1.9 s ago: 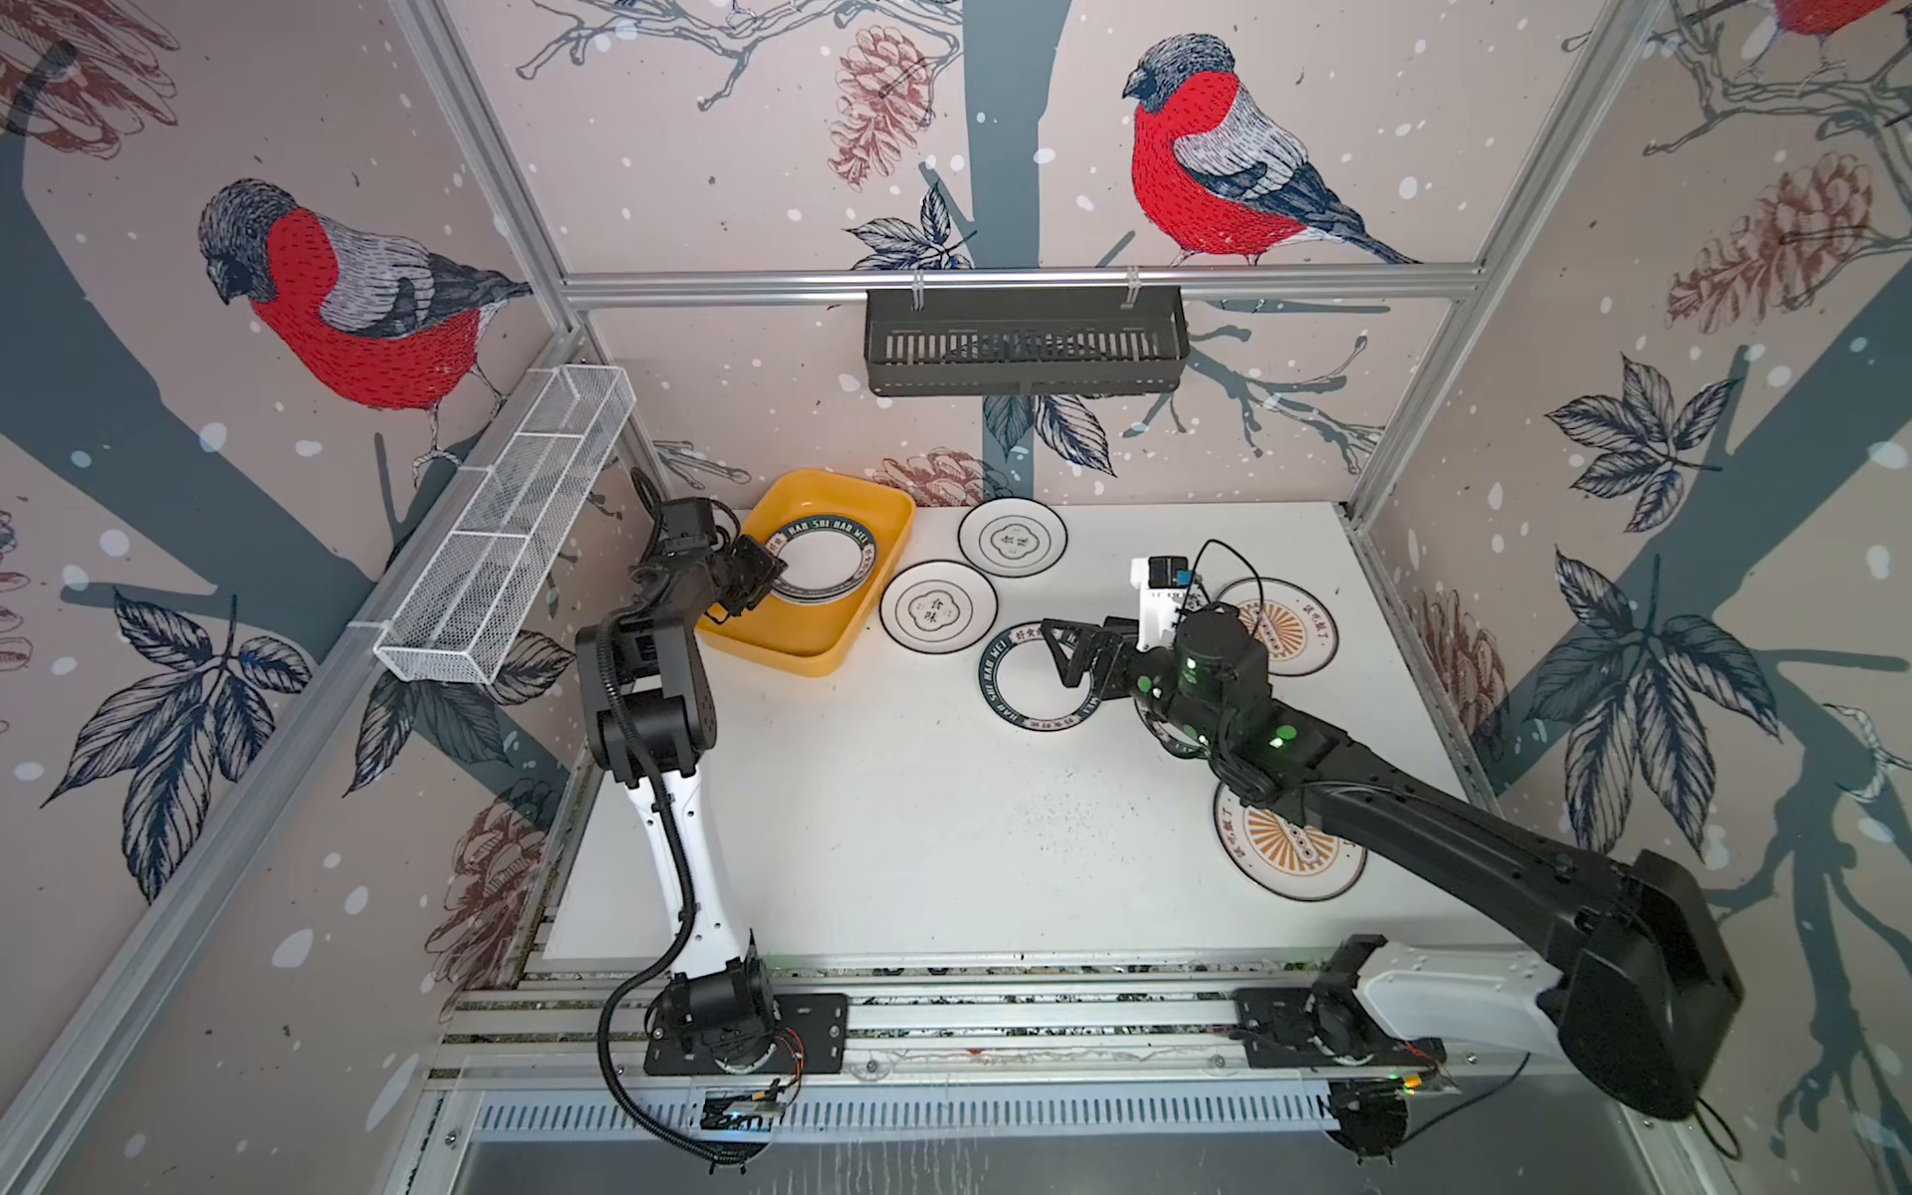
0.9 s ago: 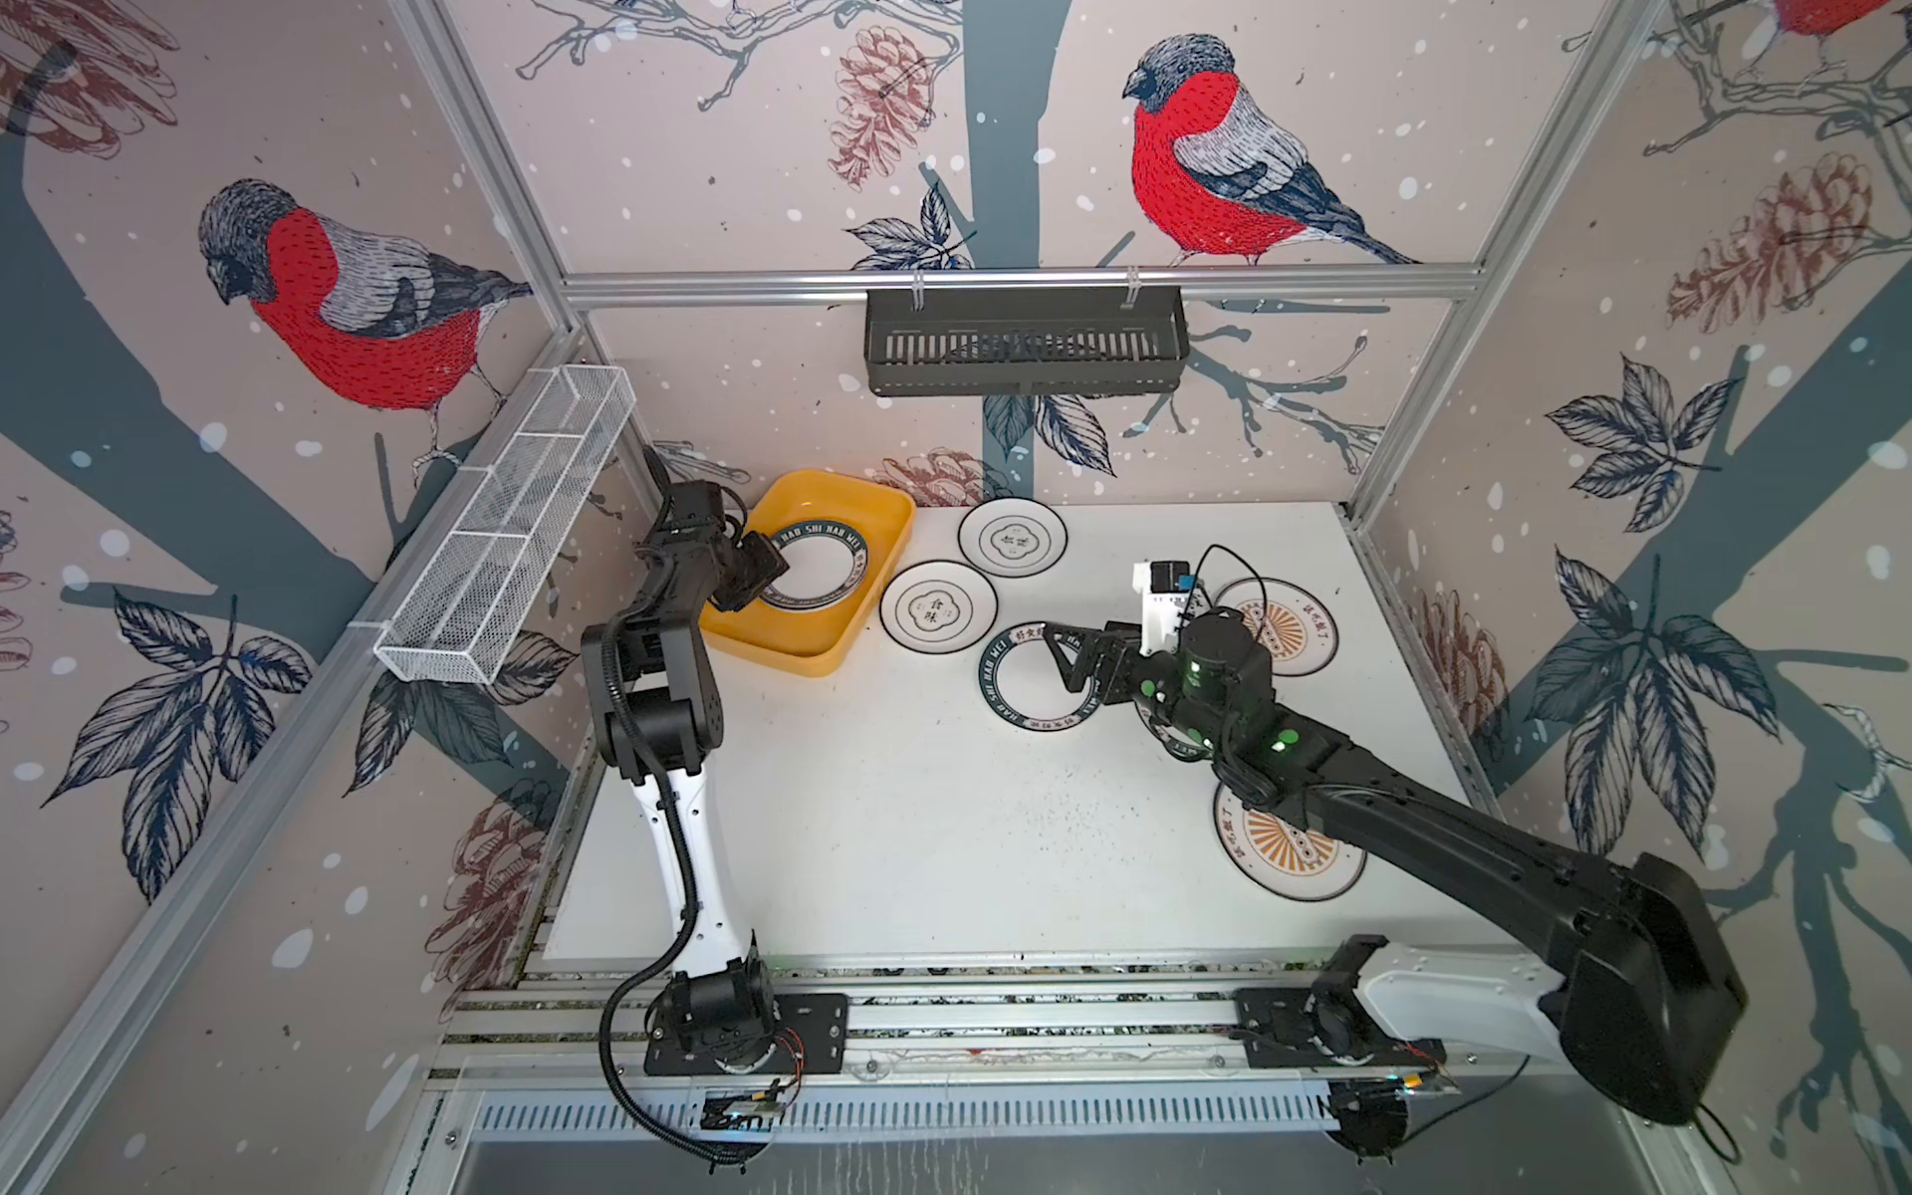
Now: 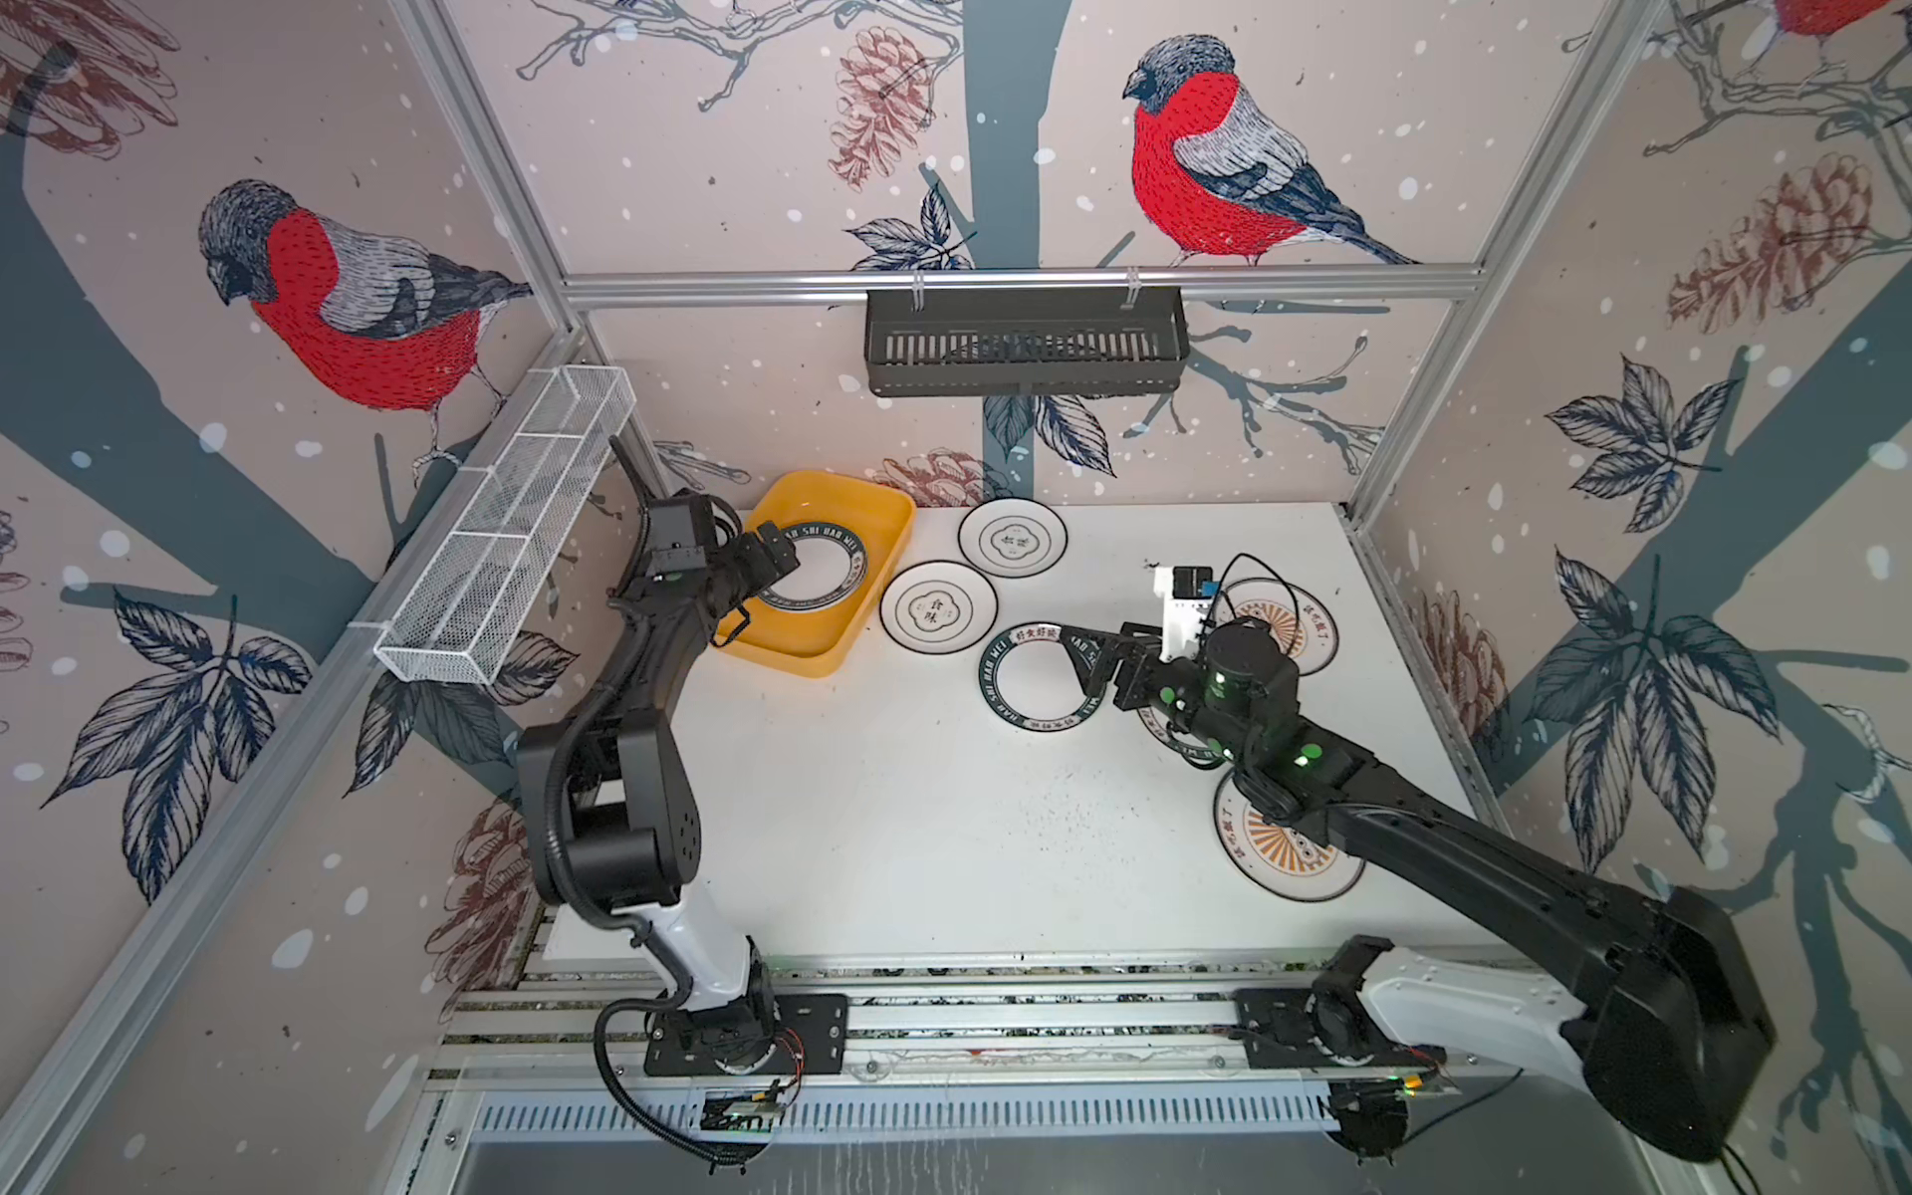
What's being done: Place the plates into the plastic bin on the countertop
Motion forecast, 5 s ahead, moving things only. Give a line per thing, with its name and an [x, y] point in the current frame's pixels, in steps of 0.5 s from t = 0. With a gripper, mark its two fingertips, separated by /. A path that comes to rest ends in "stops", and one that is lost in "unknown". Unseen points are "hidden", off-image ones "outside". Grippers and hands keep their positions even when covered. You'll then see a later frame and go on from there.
green-rimmed plate: [1040, 675] [1040, 675] [1041, 675] [1042, 675] [1043, 675] [1045, 675] [1046, 686] [1039, 685] [1012, 666] [956, 624] [898, 588]
robot's left gripper: [740, 582]/[793, 545] [851, 672]/[902, 643] [928, 706]/[974, 682] [970, 696]/[1007, 676] [986, 692]/[1013, 674] [990, 690]/[993, 687] [992, 701]/[994, 699] [983, 689]/[986, 688] [953, 673]/[956, 671] [902, 637]/[904, 635] [846, 600]/[848, 598]
robot's right gripper: [1065, 627]/[1117, 624] [1095, 625]/[1150, 620] [1141, 633]/[1200, 635] [1169, 626]/[1227, 641] [1182, 626]/[1240, 647] [1199, 627]/[1256, 652] [1209, 630]/[1267, 655] [1134, 669]/[1188, 675] [1077, 678]/[1125, 667] [1016, 654]/[1060, 635] [973, 639]/[1016, 615]

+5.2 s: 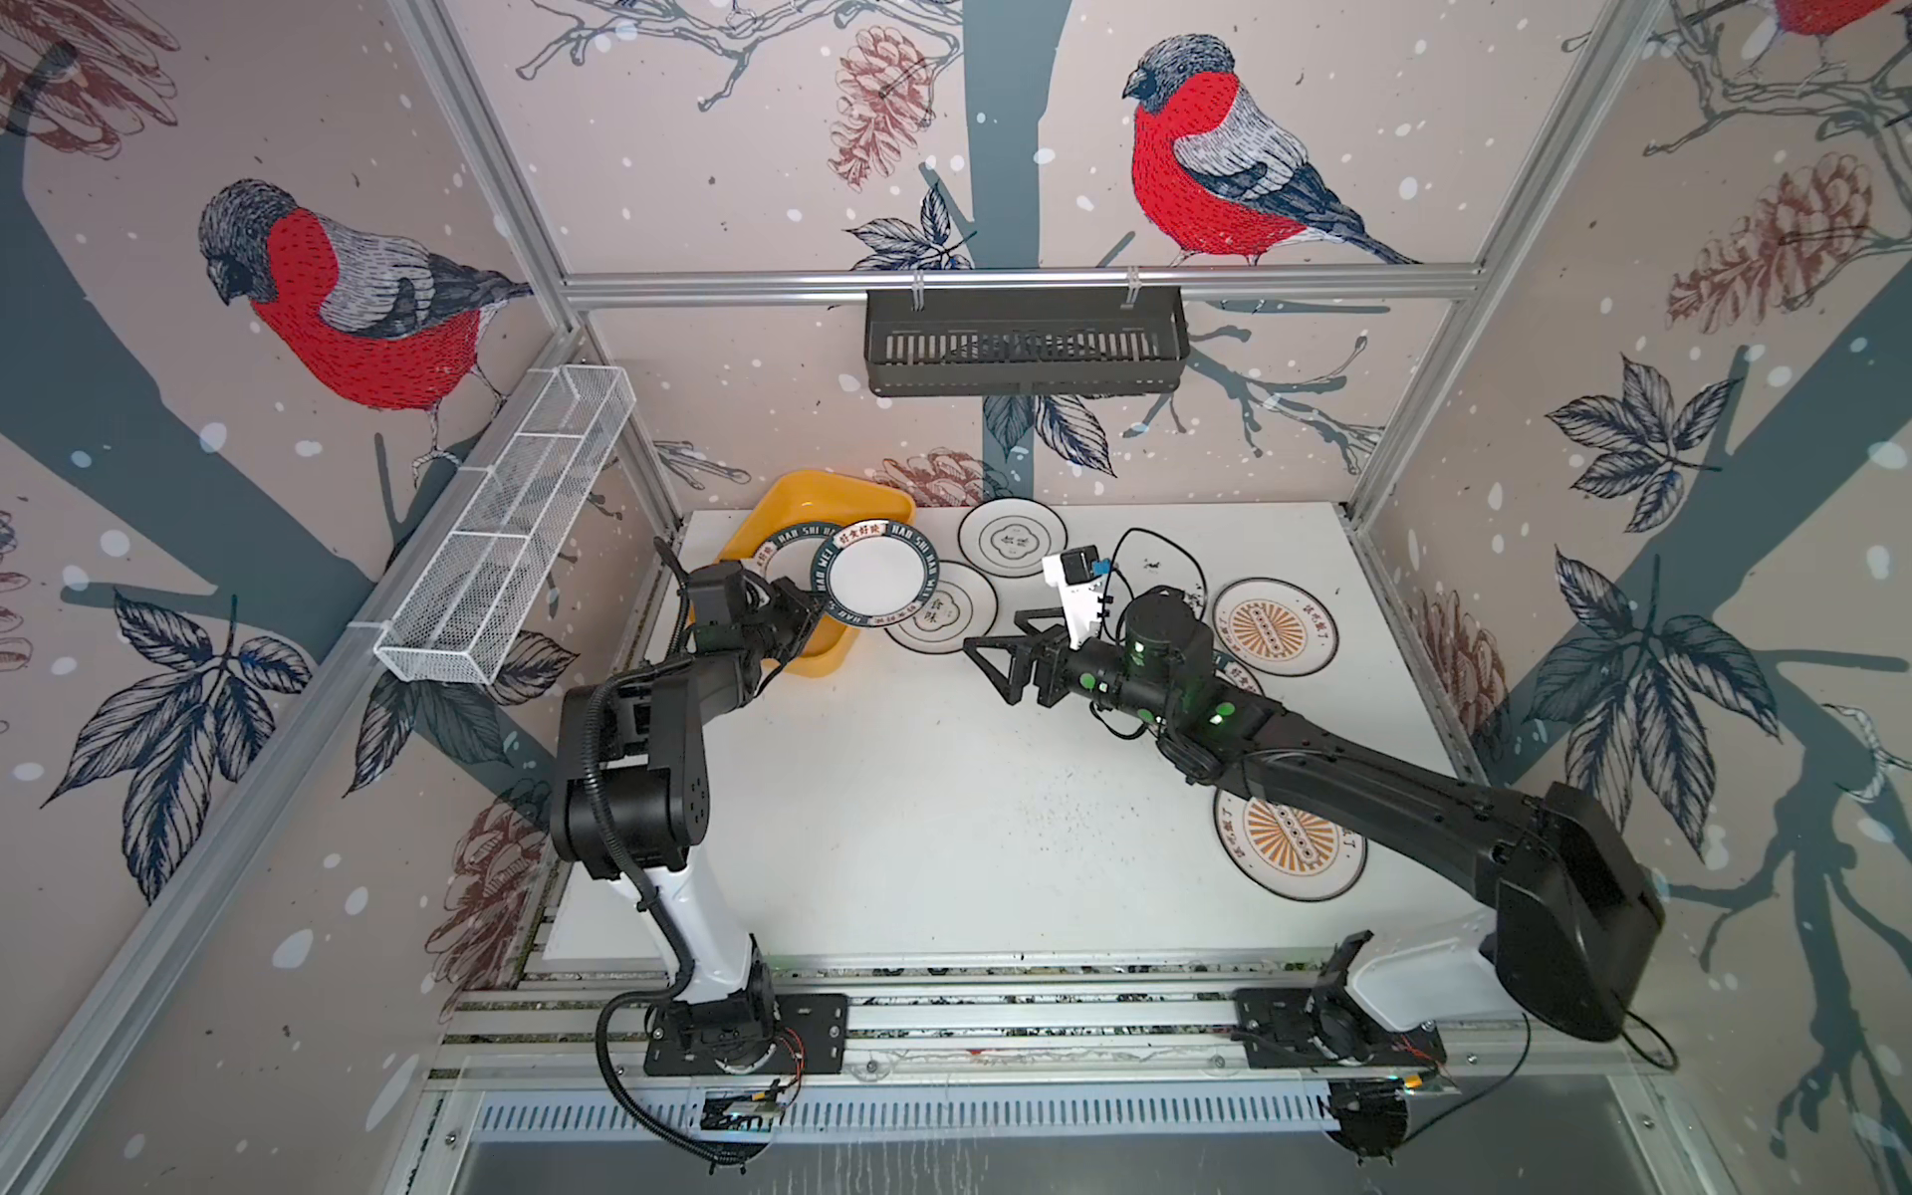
green-rimmed plate: [875, 574] [828, 550] [816, 542] [807, 550] stops
robot's left gripper: [826, 597]/[828, 594] [788, 581]/[788, 578] [774, 567]/[775, 564] [765, 567]/[766, 564] [763, 571]/[765, 568] [762, 581]/[769, 571] [750, 580]/[767, 561] [734, 566]/[771, 537] [757, 566]/[798, 538] [835, 572]/[876, 546] [908, 607]/[952, 582]
robot's right gripper: [968, 640]/[1011, 615] [968, 645]/[1013, 618] [970, 638]/[1018, 612] [967, 635]/[1016, 610] [967, 634]/[1017, 609] [969, 633]/[1020, 611] [968, 634]/[1020, 612] [977, 628]/[1030, 608] [1010, 618]/[1066, 606] [1081, 604]/[1138, 603] [1146, 607]/[1207, 615]

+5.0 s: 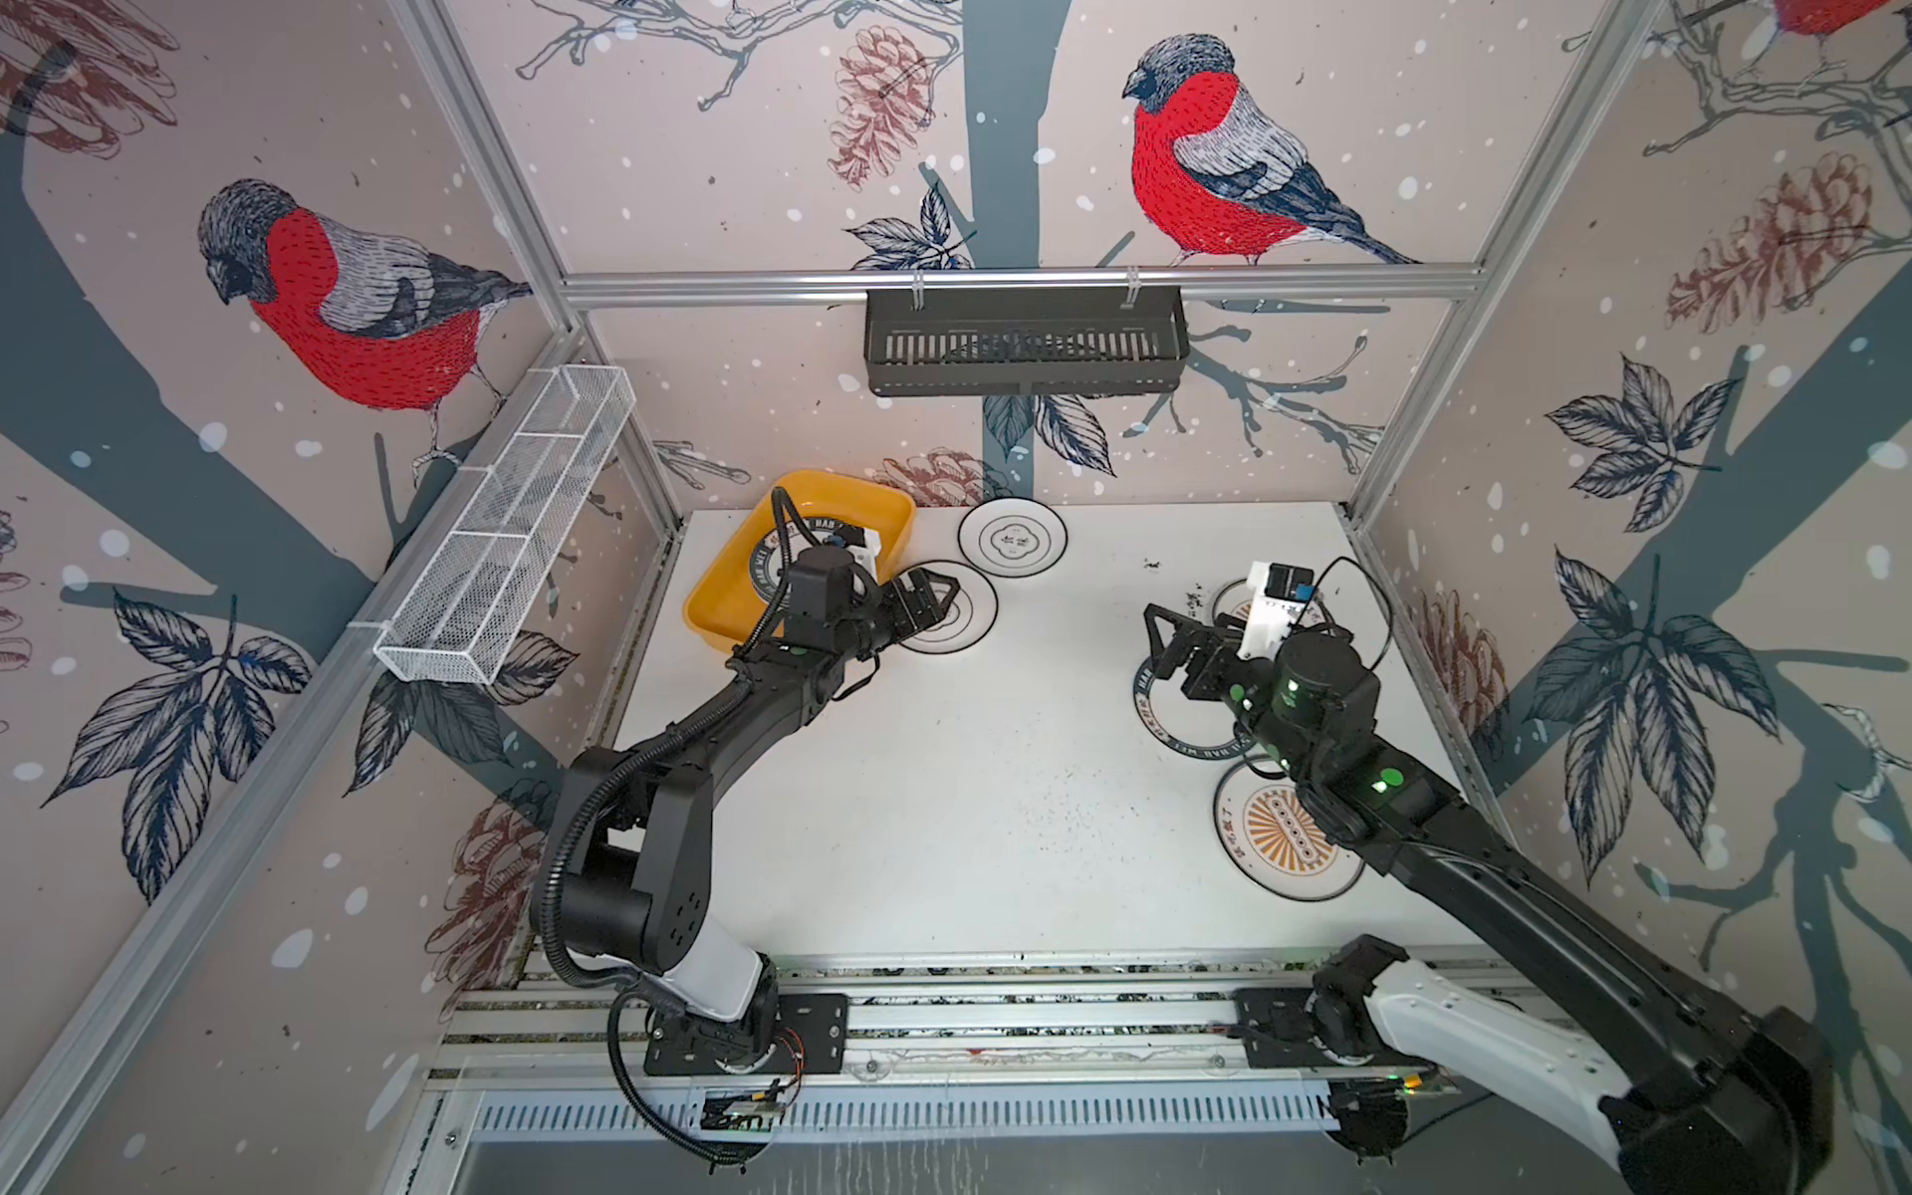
white plate with thin dark rings: [938, 606] [938, 606] [938, 606] [938, 606] [938, 606] [939, 606] [941, 607] [946, 612] [974, 613] [1002, 618] [997, 630]
robot's left gripper: [912, 609]/[955, 584] [923, 667]/[963, 630] [919, 682]/[950, 641] [928, 676]/[950, 640] [929, 660]/[941, 633] [926, 661]/[933, 643] [923, 663]/[925, 656] [921, 663]/[922, 660] [938, 648]/[940, 645] [959, 631]/[961, 629] [945, 643]/[948, 641]
robot's right gripper: [1149, 608]/[1210, 616] [1166, 625]/[1227, 633] [1172, 630]/[1233, 637] [1179, 623]/[1241, 633] [1190, 616]/[1253, 629] [1194, 618]/[1258, 632] [1200, 620]/[1263, 634] [1198, 624]/[1262, 637] [1184, 621]/[1246, 633] [1169, 614]/[1228, 623] [1165, 606]/[1224, 614]

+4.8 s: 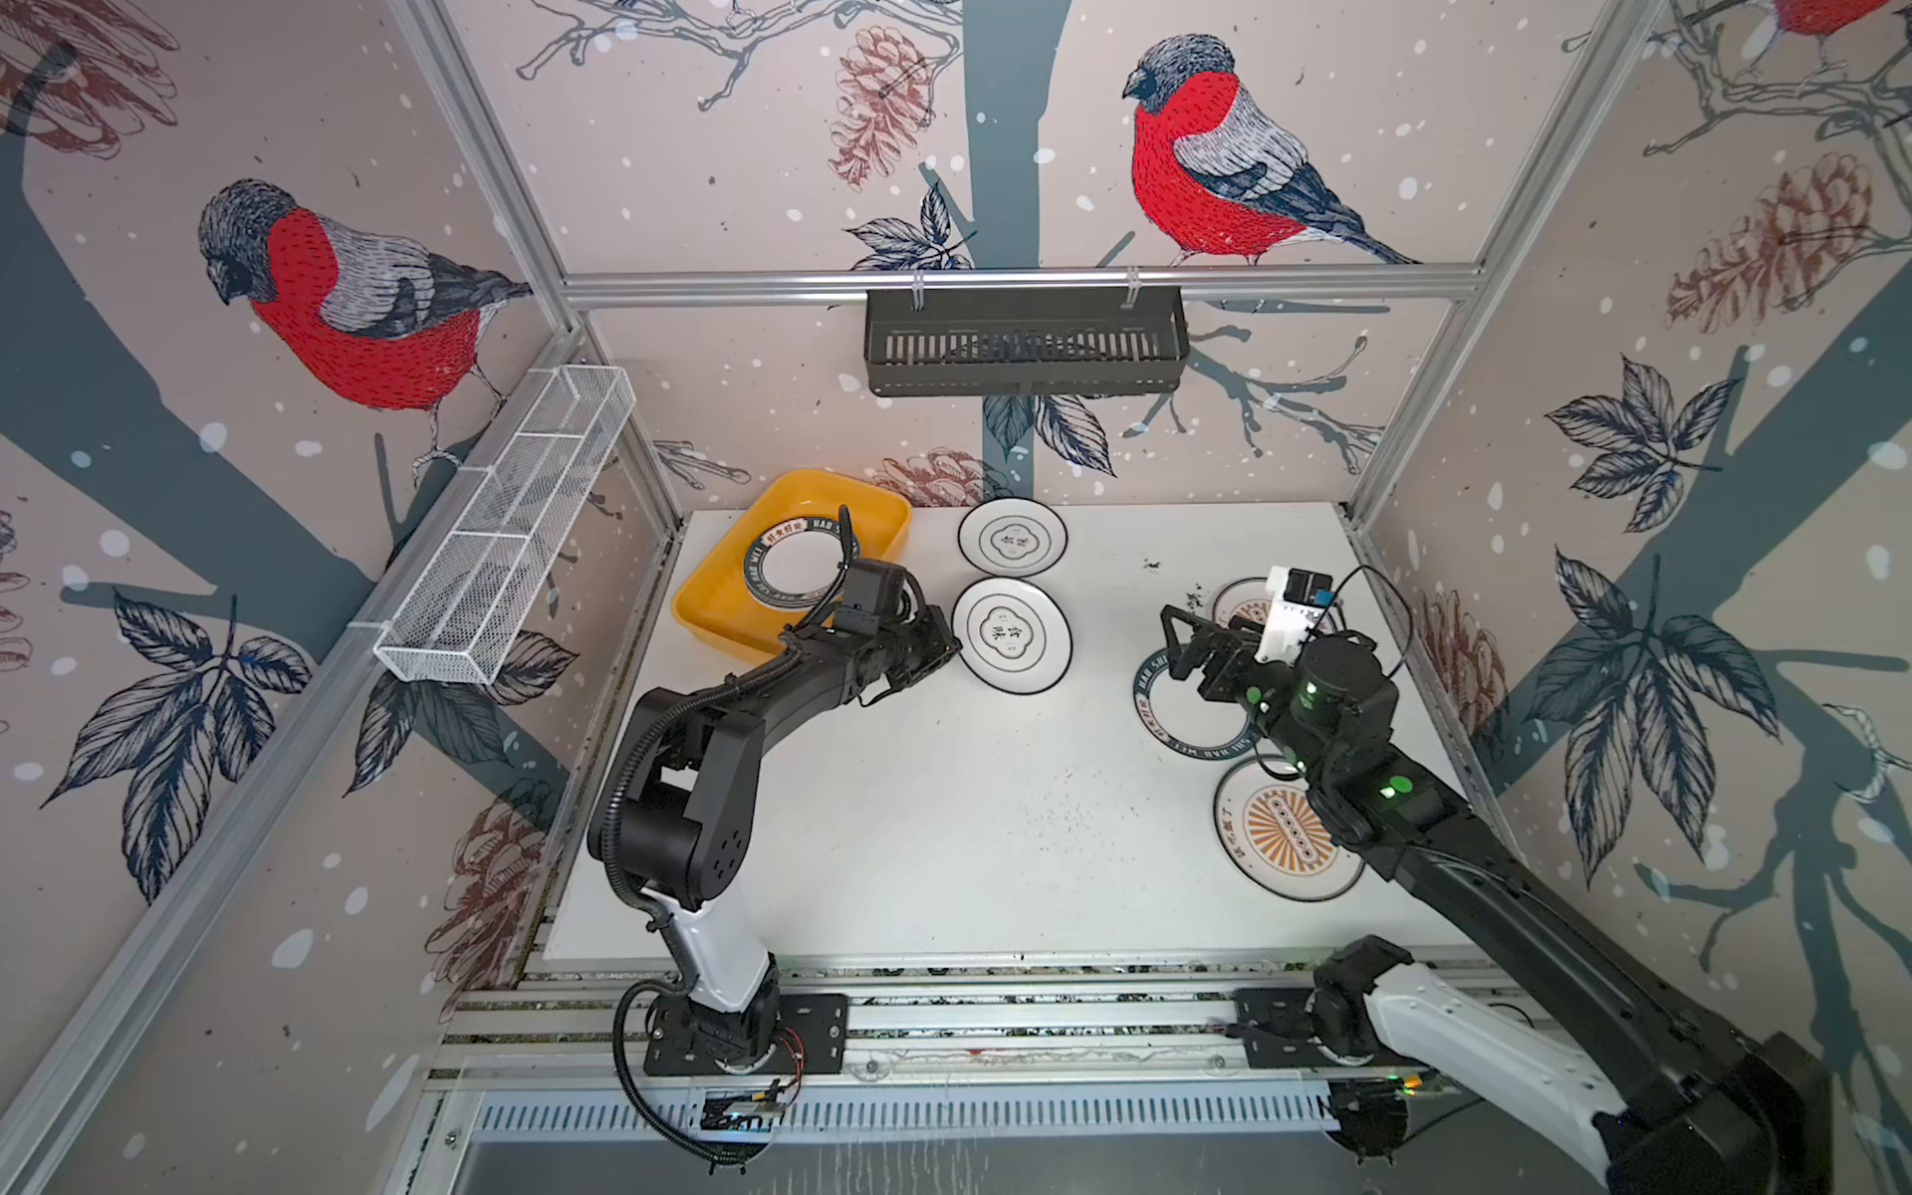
white plate with thin dark rings: [1010, 636] [971, 618] [933, 583] [894, 567] [858, 559] [822, 552] [795, 547] stops
robot's left gripper: [958, 646]/[960, 644] [917, 630]/[920, 628] [878, 601]/[881, 599] [847, 589]/[849, 586] [795, 576]/[797, 574] [755, 585]/[756, 583] [755, 590]/[756, 587] [752, 583]/[753, 581] [763, 581]/[764, 578] stops
robot's right gripper: [1167, 608]/[1226, 617] [1151, 611]/[1207, 617] [1136, 602]/[1192, 605] [1125, 598]/[1182, 598] [1116, 591]/[1173, 593] [1106, 587]/[1164, 590] [1086, 583]/[1143, 583] [1087, 586]/[1143, 585] stops

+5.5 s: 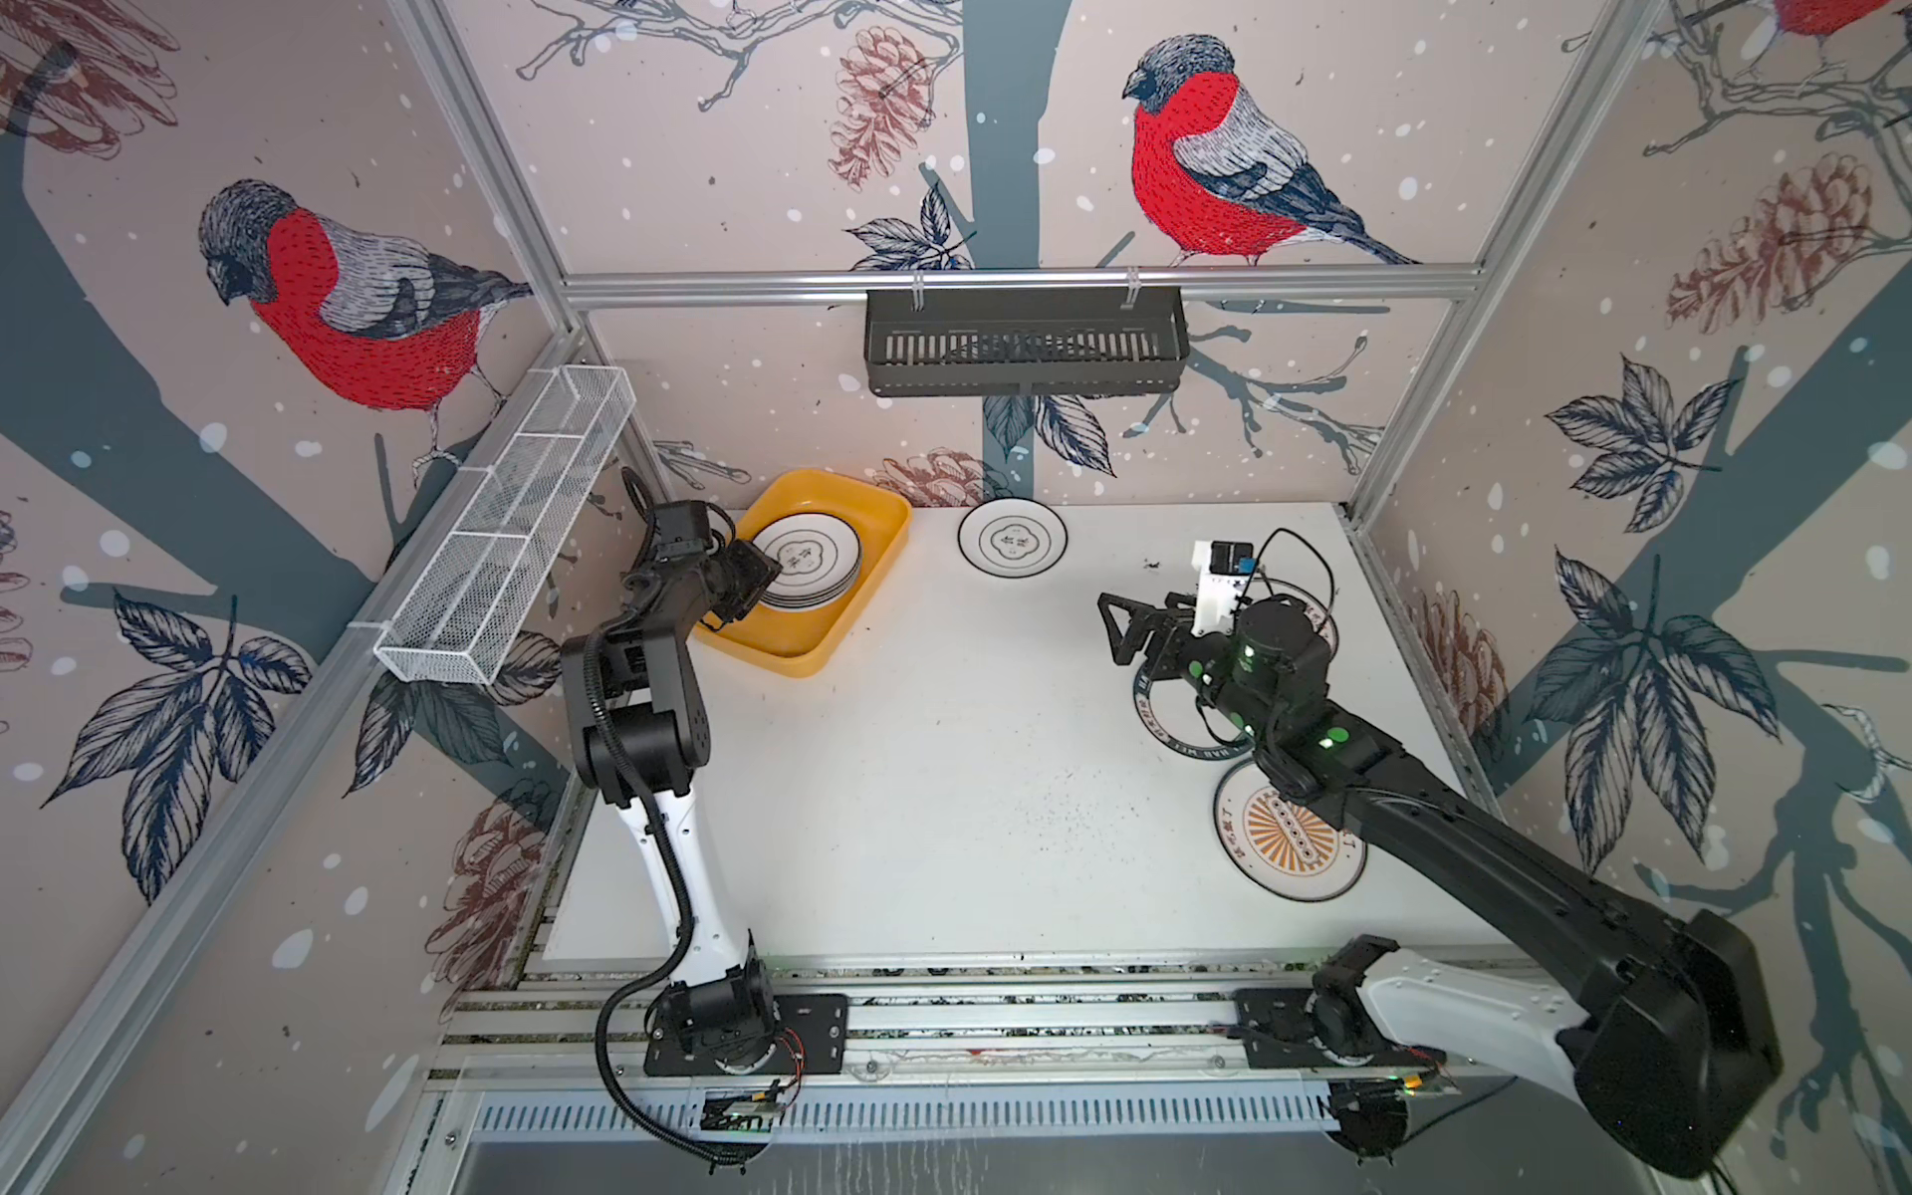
robot's left gripper: [760, 591]/[780, 565] [751, 594]/[788, 560] [757, 565]/[803, 531] [814, 567]/[859, 548] [857, 588]/[896, 570] [874, 593]/[912, 577] [914, 607]/[956, 596] [921, 586]/[966, 565] [932, 580]/[973, 550] [942, 573]/[974, 546] [957, 568]/[979, 546]
robot's right gripper: [1103, 596]/[1162, 595] [1108, 597]/[1167, 596] [1111, 598]/[1169, 598] [1085, 584]/[1140, 596] [1070, 571]/[1123, 588] [1060, 559]/[1108, 581] [1056, 551]/[1095, 581] [1069, 539]/[1107, 568] [1098, 532]/[1139, 554] [1113, 548]/[1159, 560] [1112, 556]/[1159, 567]

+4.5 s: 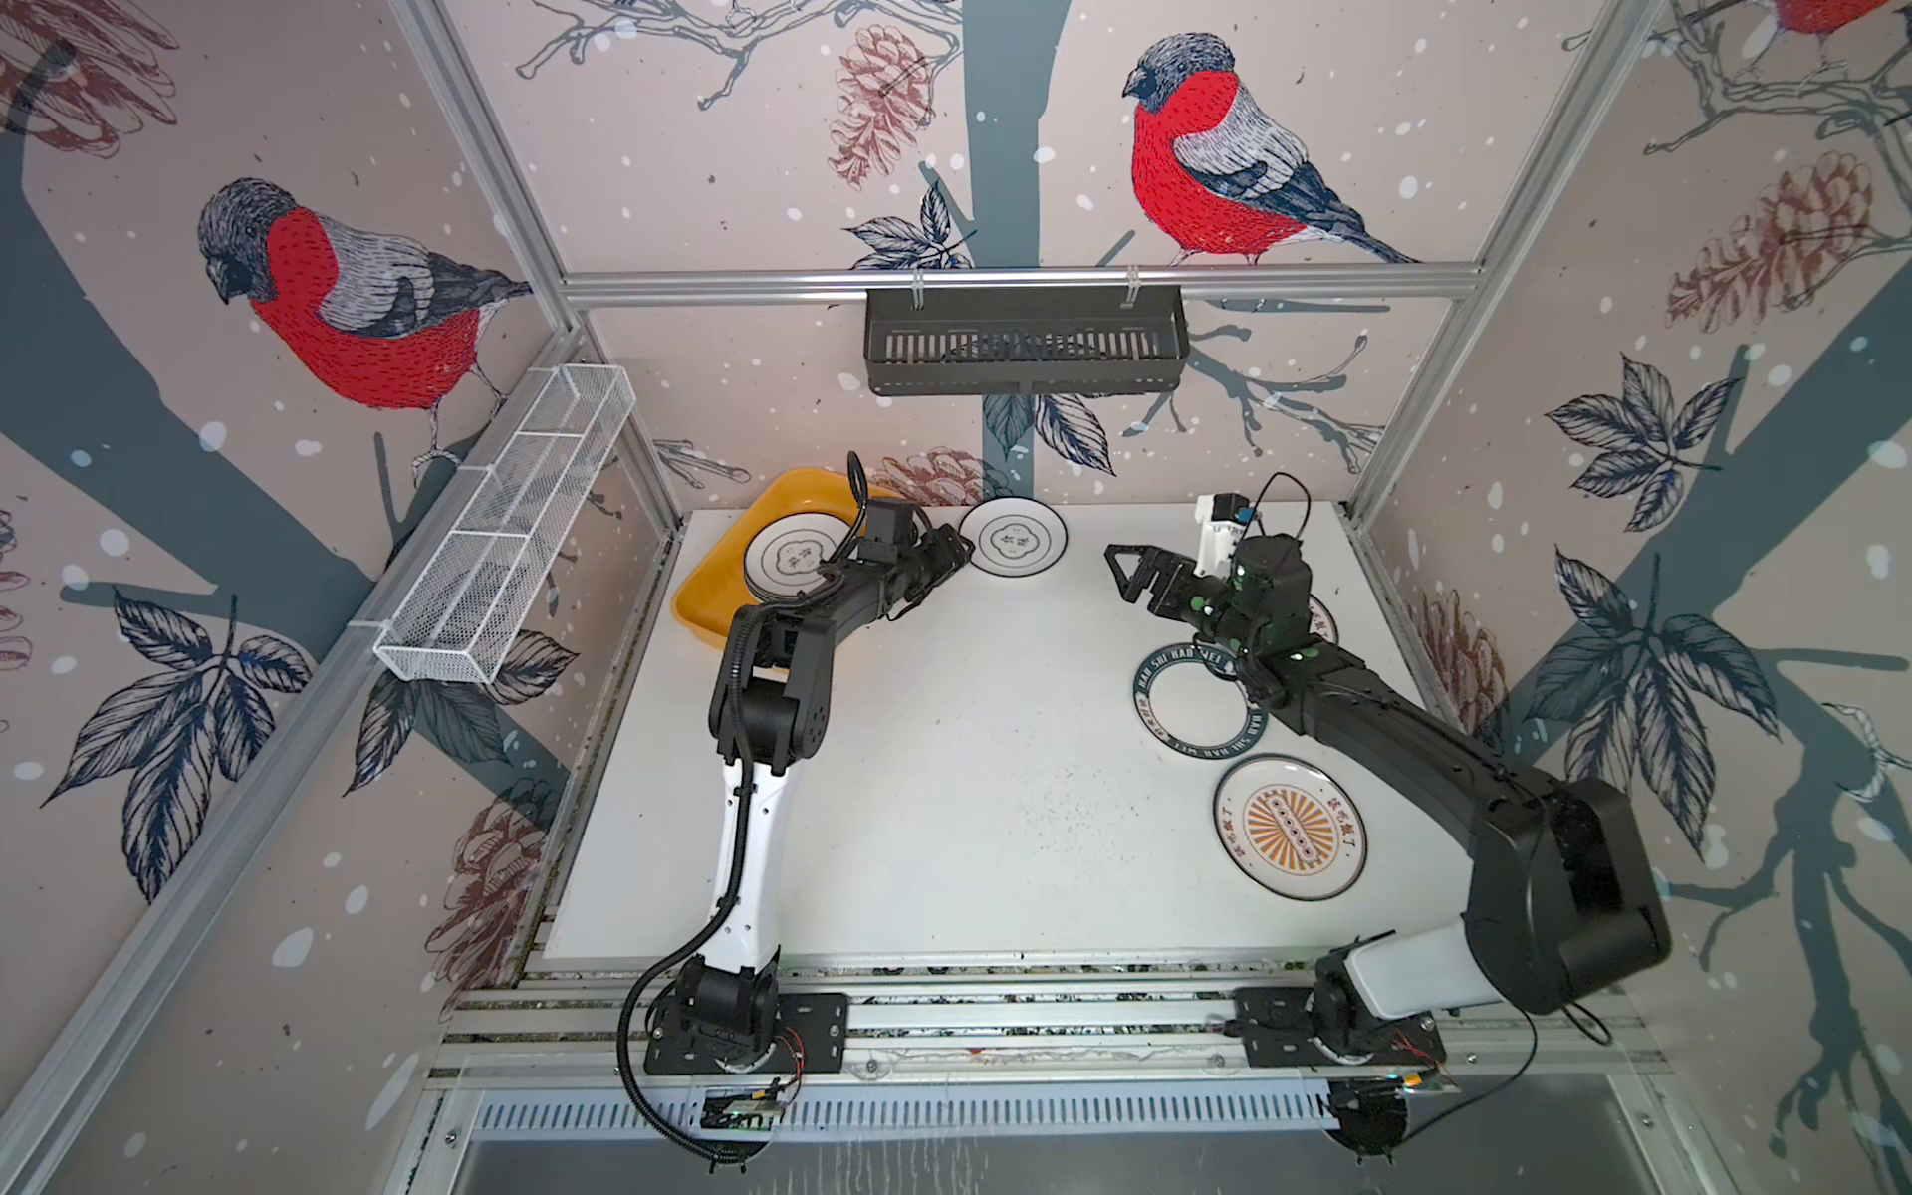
white plate with thin dark rings: [1013, 538] [1013, 538] [1011, 539] [1008, 540] [1009, 541] [1018, 552] [988, 572] [917, 568] [844, 566] [810, 551] [792, 545]
robot's left gripper: [942, 573]/[974, 546] [958, 567]/[980, 545] [973, 565]/[981, 556] [970, 566]/[972, 564] [967, 562]/[969, 559] [966, 565]/[968, 563] [941, 588]/[943, 586] [855, 586]/[858, 584] [794, 600]/[796, 597] [769, 587]/[770, 584] [756, 568]/[757, 565]
robot's right gripper: [1113, 549]/[1159, 561] [1112, 557]/[1158, 568] [1112, 566]/[1159, 577] [1112, 569]/[1159, 582] [1112, 574]/[1158, 587] [1113, 567]/[1159, 577] [1085, 566]/[1130, 568] [1019, 586]/[1061, 574] [986, 618]/[1024, 597] [999, 622]/[1040, 600] [1002, 618]/[1046, 599]

